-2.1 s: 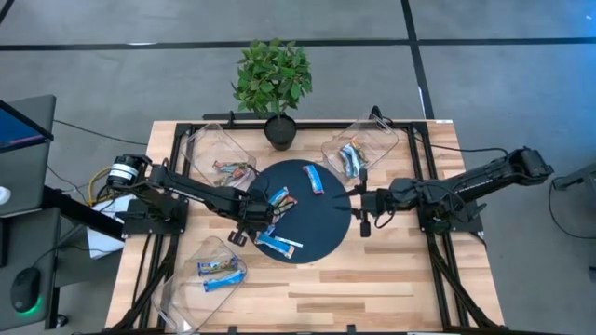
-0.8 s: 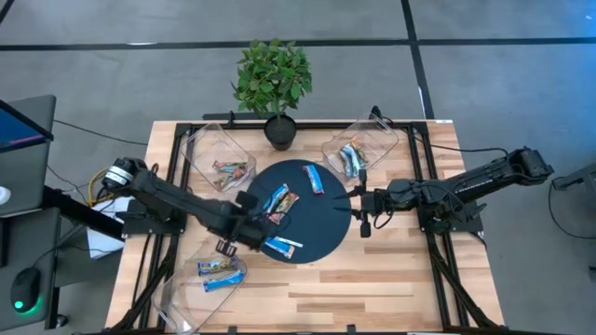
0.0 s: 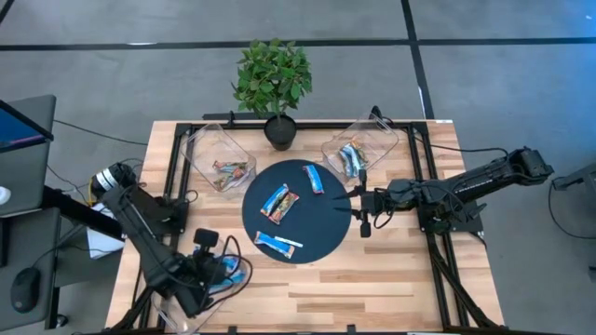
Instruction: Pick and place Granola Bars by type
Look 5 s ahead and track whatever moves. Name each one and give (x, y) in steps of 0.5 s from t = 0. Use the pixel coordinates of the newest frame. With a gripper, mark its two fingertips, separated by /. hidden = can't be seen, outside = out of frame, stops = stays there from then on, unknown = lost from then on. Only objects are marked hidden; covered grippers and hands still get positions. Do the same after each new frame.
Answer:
blue granola bar: (219, 262) (219, 266) (219, 271) stops
robot's left gripper: (214, 260)/(214, 260) (215, 256)/(213, 263) (225, 225)/(226, 234) (215, 206)/(219, 215) stops
robot's right gripper: (333, 208)/(332, 200) (332, 209)/(331, 201) (306, 201)/(306, 193) (280, 216)/(278, 209) (281, 213)/(279, 207) (282, 212)/(280, 206) (286, 196)/(286, 189) (278, 202)/(276, 196) (272, 203)/(270, 197) (277, 201)/(276, 194) (275, 196)/(275, 196)

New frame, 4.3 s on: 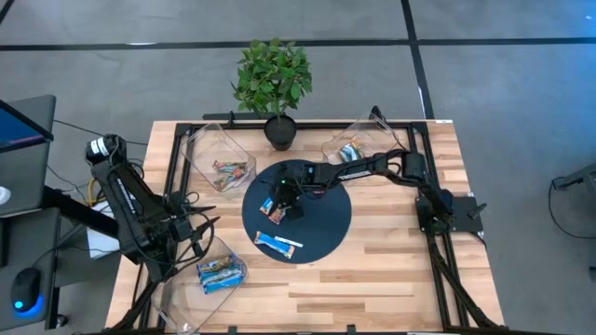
blue and gold granola bar: (273, 199) (274, 197) (274, 194) (275, 193) hidden hidden hidden (369, 145) stops
robot's left gripper: (216, 206)/(219, 215) (216, 207)/(219, 215) (215, 207)/(219, 216) (215, 208)/(219, 217) (216, 209)/(219, 218) (216, 209)/(219, 218) (216, 209)/(219, 218) (216, 209)/(220, 218) (221, 204)/(225, 213) (256, 205)/(256, 214) (277, 193)/(277, 202)
robot's right gripper: (274, 201)/(272, 195) (277, 198)/(276, 195) (271, 192)/(271, 192) (299, 190)/(299, 190) (329, 157)/(329, 157) (356, 145)/(356, 145) (359, 145)/(362, 140) (344, 151)/(348, 141) (347, 191)/(347, 182) (342, 213)/(342, 204) (339, 207)/(339, 198)

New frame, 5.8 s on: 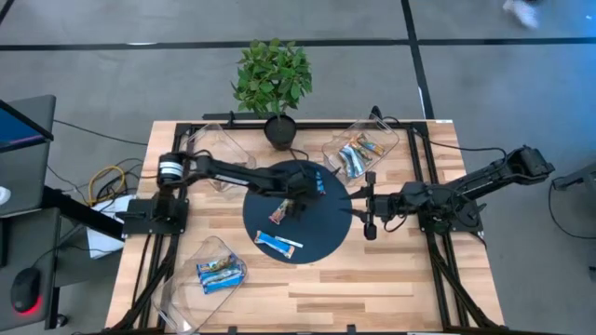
robot's left gripper: (316, 188)/(312, 199) (320, 188)/(316, 197) (319, 187)/(317, 192) (317, 186)/(317, 186) (316, 183)/(316, 183) (298, 172)/(298, 172) (254, 153)/(254, 153) (223, 145)/(223, 145) (218, 143)/(219, 147) (230, 154)/(233, 163) (238, 182)/(240, 191)
robot's right gripper: (338, 208)/(338, 200) (338, 209)/(338, 201) (338, 209)/(338, 201) (338, 209)/(338, 201) (338, 210)/(338, 201) (338, 210)/(338, 202) (338, 210)/(338, 202) (338, 210)/(338, 201) (338, 210)/(338, 201) (335, 224)/(333, 216) (309, 231)/(307, 223)

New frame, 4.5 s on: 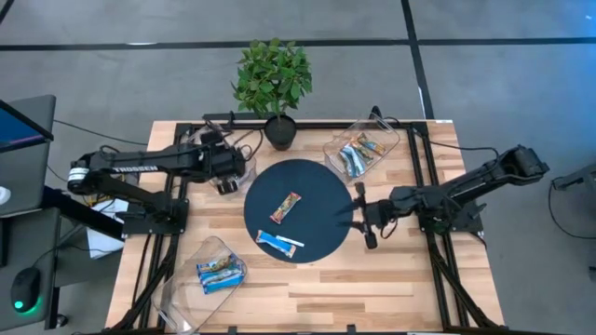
robot's left gripper: (228, 152)/(231, 161) (239, 181)/(240, 190) (229, 195)/(231, 204) (228, 199)/(229, 209) (228, 199)/(229, 208) (228, 199)/(229, 209) (228, 205)/(229, 215) (230, 215)/(230, 224) stops
robot's right gripper: (336, 223)/(334, 214) (311, 231)/(309, 223) (280, 220)/(278, 212) (275, 217)/(273, 210) (277, 218)/(275, 211) (278, 218)/(275, 211) (279, 214)/(277, 207) (275, 235)/(272, 228) (282, 250)/(279, 243) (284, 247)/(282, 240) (288, 250)/(286, 243)

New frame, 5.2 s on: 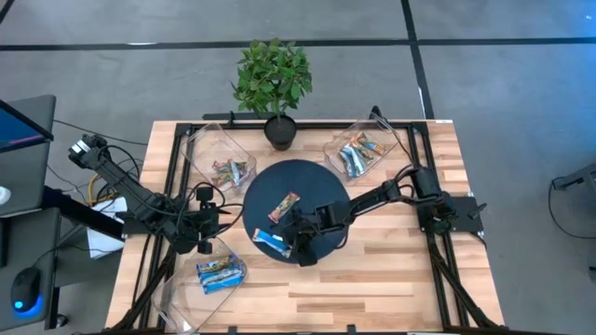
blue granola bar: (273, 243) (272, 240) (269, 234) (293, 202) (329, 168) (363, 143) (363, 152) (367, 150) stops
robot's left gripper: (231, 214)/(231, 223) (231, 214)/(231, 223) (231, 214)/(231, 223) (231, 214)/(231, 223) (231, 214)/(231, 223) (231, 214)/(231, 223) (231, 214)/(231, 223) (234, 208)/(235, 217) (255, 206)/(256, 215) (277, 200)/(276, 209) (283, 196)/(283, 208)
robot's right gripper: (288, 248)/(286, 241) (287, 243)/(287, 243) (283, 237)/(283, 237) (302, 212)/(302, 212) (354, 171)/(354, 171) (369, 153)/(369, 153) (364, 152)/(367, 150) (358, 148)/(367, 141) (347, 171)/(356, 165) (349, 182)/(357, 175) (349, 183)/(357, 176)

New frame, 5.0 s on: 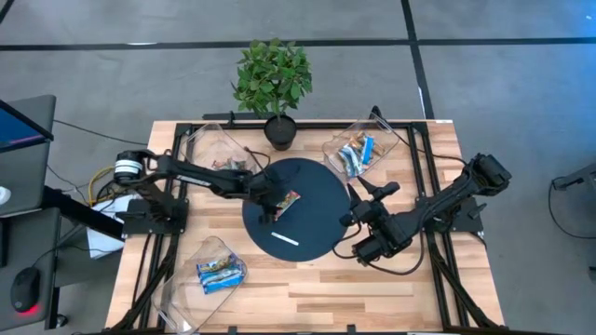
brown granola bar: (284, 205) (284, 205) (284, 208) (284, 208) (283, 208) (285, 206) (282, 194) (262, 177) hidden hidden (216, 163)
robot's left gripper: (283, 196)/(283, 208) (282, 198)/(281, 210) (280, 200)/(280, 212) (281, 203)/(281, 209) (281, 206)/(280, 207) (284, 206)/(284, 206) (282, 194)/(282, 194) (250, 169)/(250, 169) (218, 154)/(218, 154) (218, 155)/(218, 155) (216, 149)/(218, 153)

